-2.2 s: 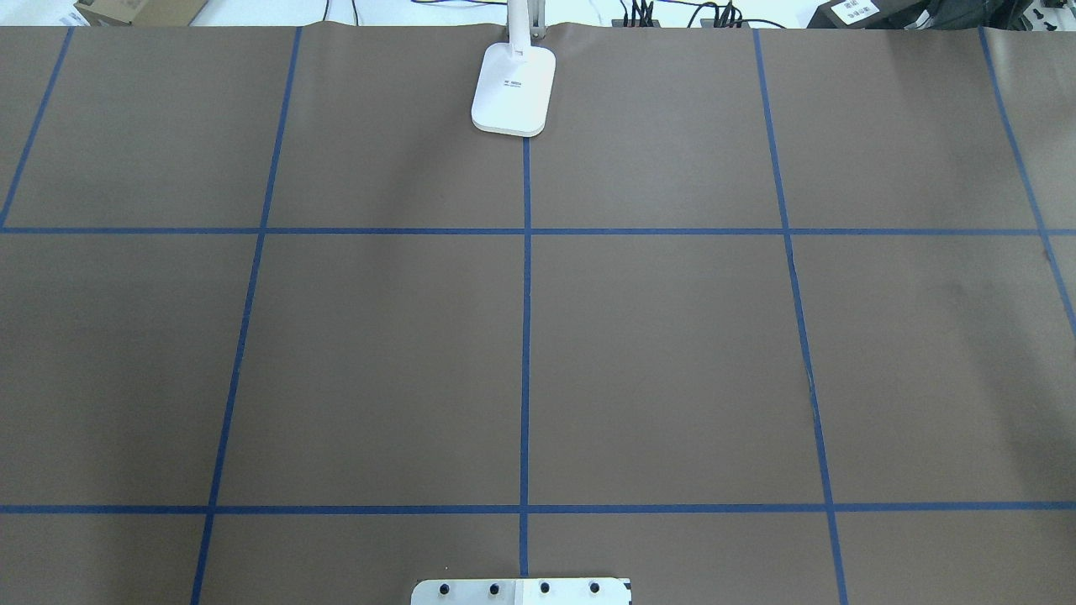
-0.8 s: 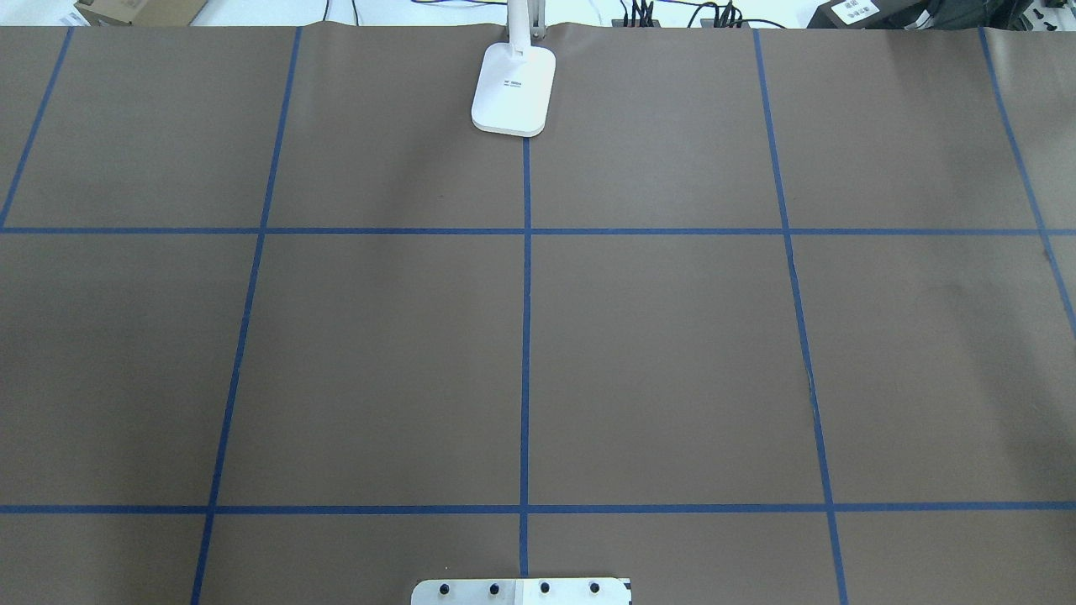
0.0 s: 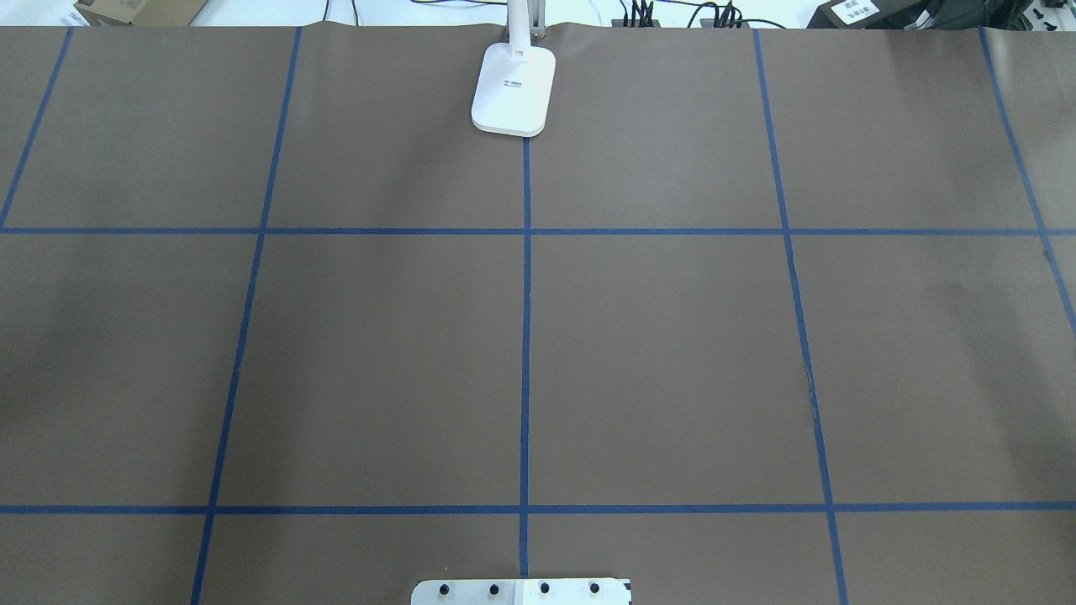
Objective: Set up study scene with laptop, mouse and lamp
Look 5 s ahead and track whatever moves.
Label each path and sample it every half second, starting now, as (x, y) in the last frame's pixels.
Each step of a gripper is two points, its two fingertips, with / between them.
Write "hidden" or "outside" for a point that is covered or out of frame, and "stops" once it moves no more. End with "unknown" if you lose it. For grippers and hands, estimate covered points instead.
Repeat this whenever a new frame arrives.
grey laptop: hidden hidden hidden (93, 326) (219, 327) (302, 306) (341, 287) (364, 279) (383, 271) (399, 273) (407, 283)
robot's left gripper: outside outside outside outside (194, 201)/(196, 198) (288, 185)/(289, 182) (331, 168)/(332, 166) (355, 167)/(355, 164) (378, 152)/(378, 149) (394, 153)/(394, 151) (406, 170)/(406, 168)

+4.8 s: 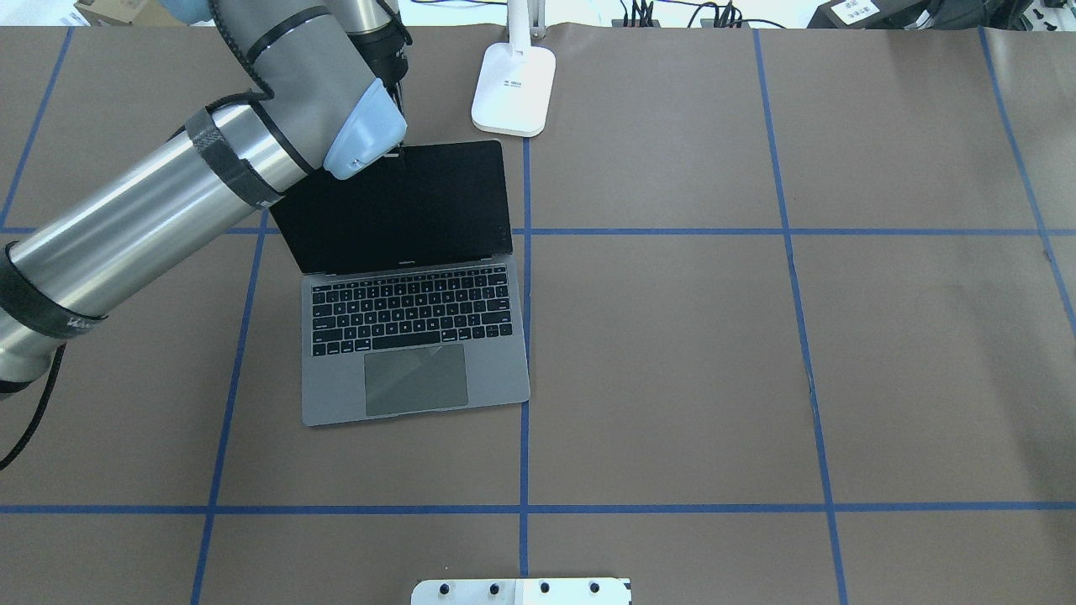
robot's left gripper: (402, 166)/(402, 164) (409, 170)/(410, 168) (415, 174)/(416, 172) (406, 188)/(415, 150) (374, 174)/(392, 118) (289, 190)/(330, 132) (200, 219)/(270, 180) (172, 225)/(251, 205) (163, 226)/(243, 216) stops

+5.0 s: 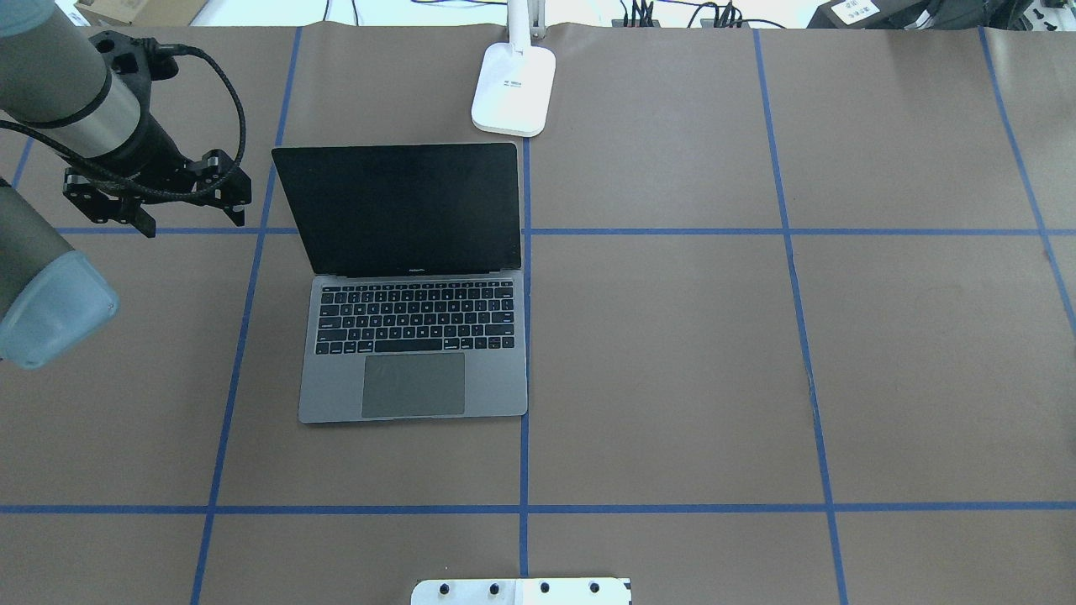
black mouse pad: hidden hidden hidden hidden hidden hidden hidden hidden hidden (1062, 423) (1018, 394)
robot's left gripper: (166, 228)/(245, 218) (167, 227)/(247, 217) (168, 226)/(248, 216) (169, 226)/(249, 217) (167, 223)/(247, 214) (164, 220)/(245, 211) (165, 219)/(245, 211) (163, 220)/(243, 211) (135, 231)/(214, 233) (57, 229)/(137, 243) outside/(76, 243)
robot's right gripper: outside outside outside outside outside outside outside outside outside outside (1050, 340)/(1051, 340)

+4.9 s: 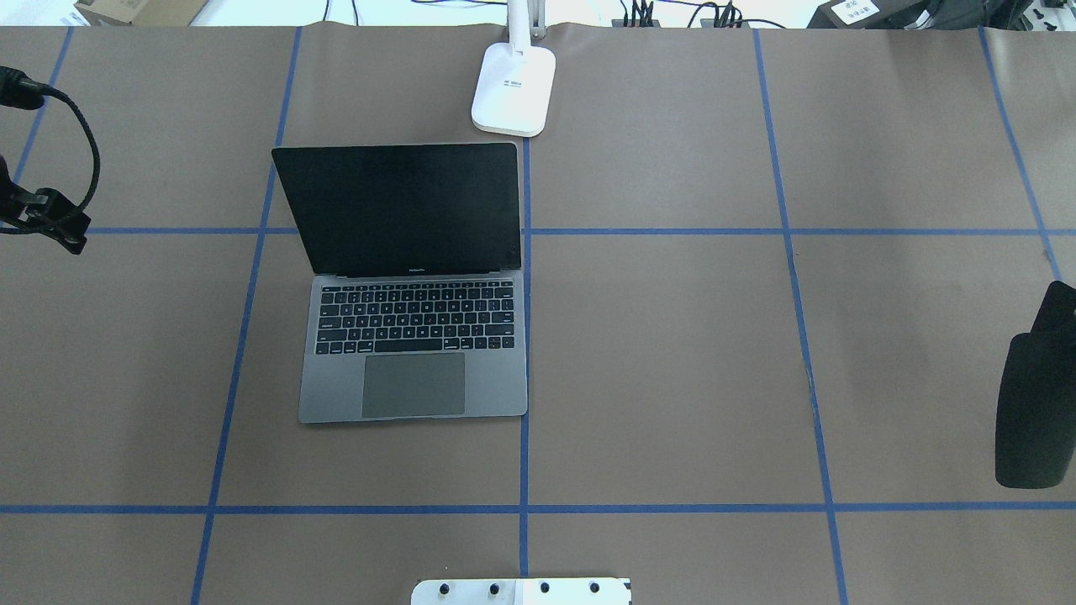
black mouse pad: (1041, 393) (923, 395) (806, 396) (729, 386) (689, 367) (672, 357) (662, 353) (653, 348) stops
robot's left gripper: (7, 227)/(87, 244) outside/(36, 233) outside/(25, 227) outside/(15, 225) outside/(15, 226) outside/(20, 224) outside/(23, 221) stops
robot's right gripper: (1063, 343)/(1064, 343) (961, 320)/(961, 320) (820, 343)/(820, 343) (737, 337)/(738, 337) (683, 313)/(683, 313) (644, 305)/(645, 306) (623, 302)/(623, 302) (621, 301)/(621, 301) (618, 299)/(619, 299) (600, 290)/(634, 298) (582, 255)/(640, 268)

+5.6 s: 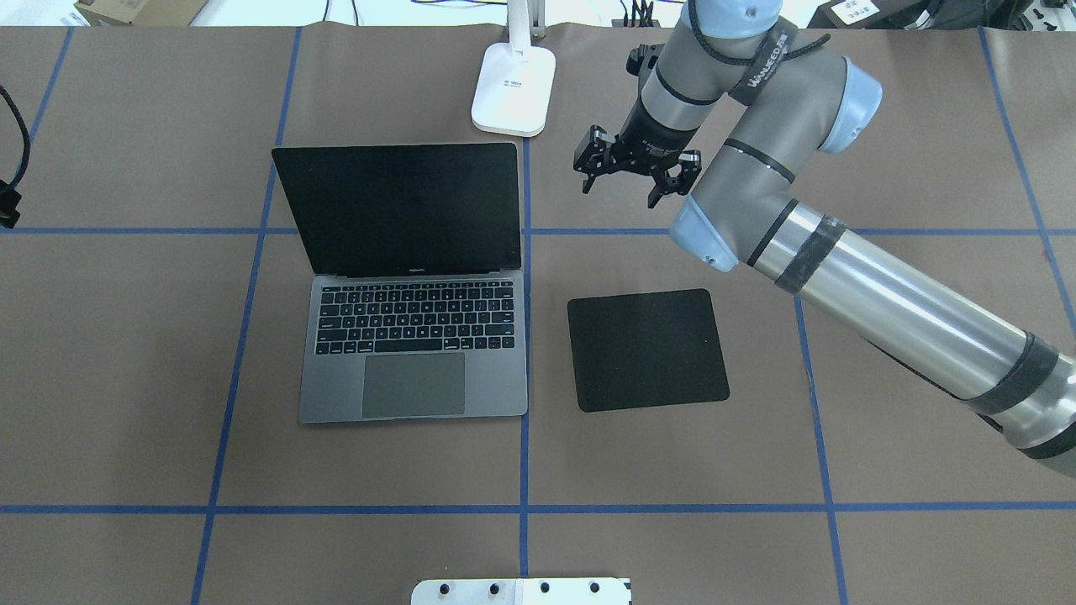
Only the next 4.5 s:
robot's left gripper: outside/(21, 220) outside outside outside outside outside outside outside outside outside
robot's right gripper: (591, 190)/(650, 204) (671, 147)/(729, 160) (760, 154)/(818, 161) (811, 190)/(871, 196) (846, 226)/(910, 232) (877, 257)/(943, 261) (890, 269)/(956, 271) stops

